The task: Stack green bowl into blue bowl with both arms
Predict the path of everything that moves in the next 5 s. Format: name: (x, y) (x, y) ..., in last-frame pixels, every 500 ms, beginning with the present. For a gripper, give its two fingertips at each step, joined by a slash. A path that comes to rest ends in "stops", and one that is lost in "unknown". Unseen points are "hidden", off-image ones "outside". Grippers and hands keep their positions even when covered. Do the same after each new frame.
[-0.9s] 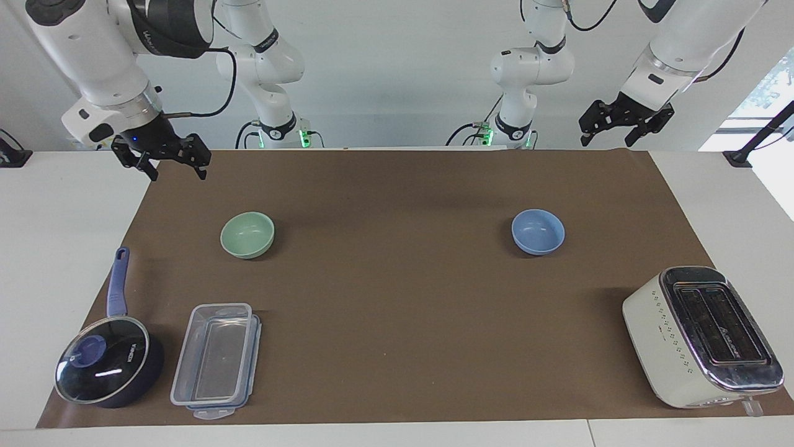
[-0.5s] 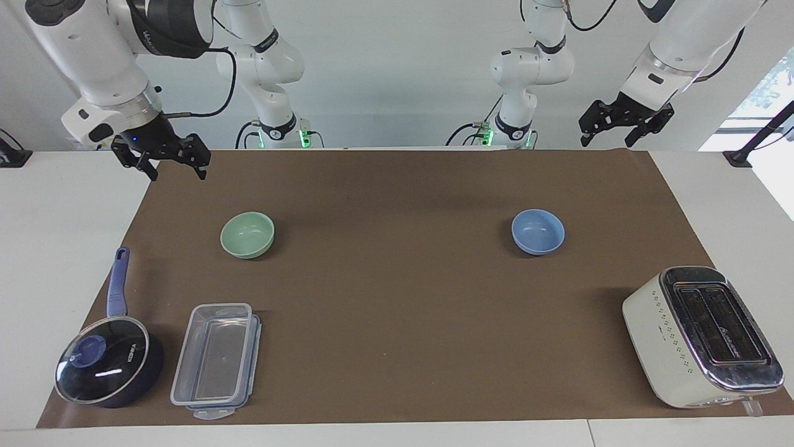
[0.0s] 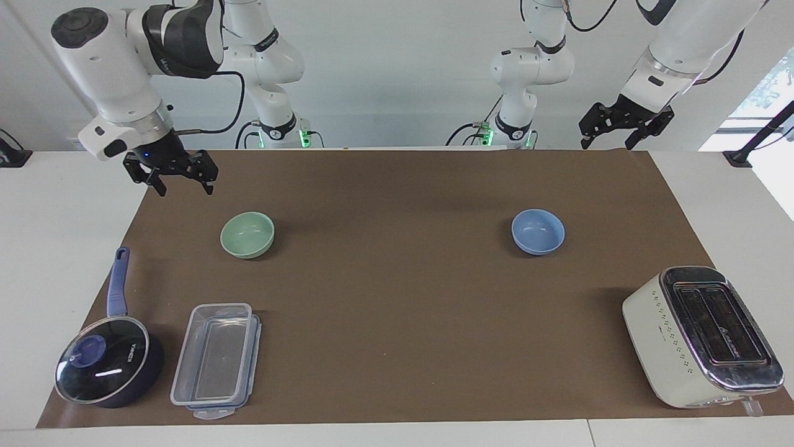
green bowl: (247, 235) (247, 235) (247, 235) (248, 235) (248, 228) (255, 203) (268, 196) (272, 195) (272, 195) (308, 203) (371, 215)
blue bowl: (537, 232) (537, 232) (537, 232) (537, 232) (537, 232) (534, 230) (471, 224) (420, 225) (401, 228) stops
robot's left gripper: (587, 145)/(628, 145) (579, 192)/(616, 191) (559, 226)/(593, 227) (554, 232)/(582, 235) (551, 231)/(569, 234) (561, 235)/(562, 235) (472, 224)/(473, 224) (424, 229)/(426, 229) (420, 230)/(425, 231) (454, 214)/(488, 213) (570, 178)/(607, 179)
robot's right gripper: (164, 192)/(208, 191) (200, 229)/(238, 225) (214, 247)/(247, 243) (218, 246)/(237, 242) (225, 237)/(227, 237) (227, 211)/(229, 210) (244, 203)/(247, 203) (245, 203)/(247, 203) (245, 203)/(247, 203) (252, 207)/(255, 207) (358, 224)/(360, 224)

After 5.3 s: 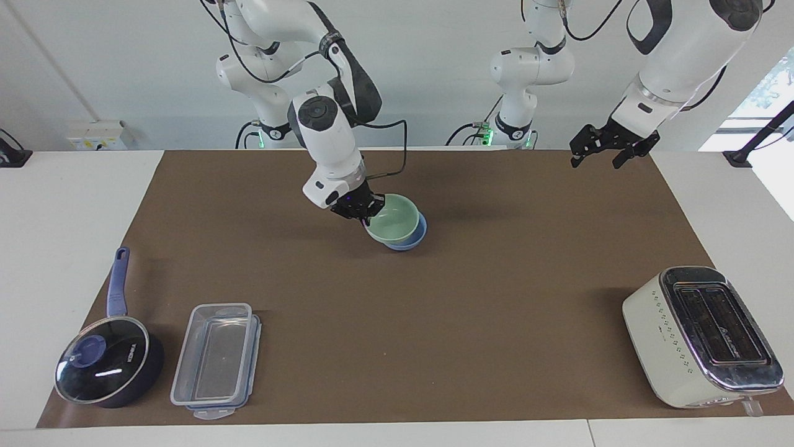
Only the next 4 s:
robot's right gripper: (365, 225)/(367, 224) (375, 221)/(377, 221) (381, 218)/(383, 218) (379, 221)/(381, 221) (375, 224)/(383, 223) (348, 223)/(381, 221) (243, 185)/(284, 187) (188, 164)/(231, 168) (175, 172)/(218, 175)

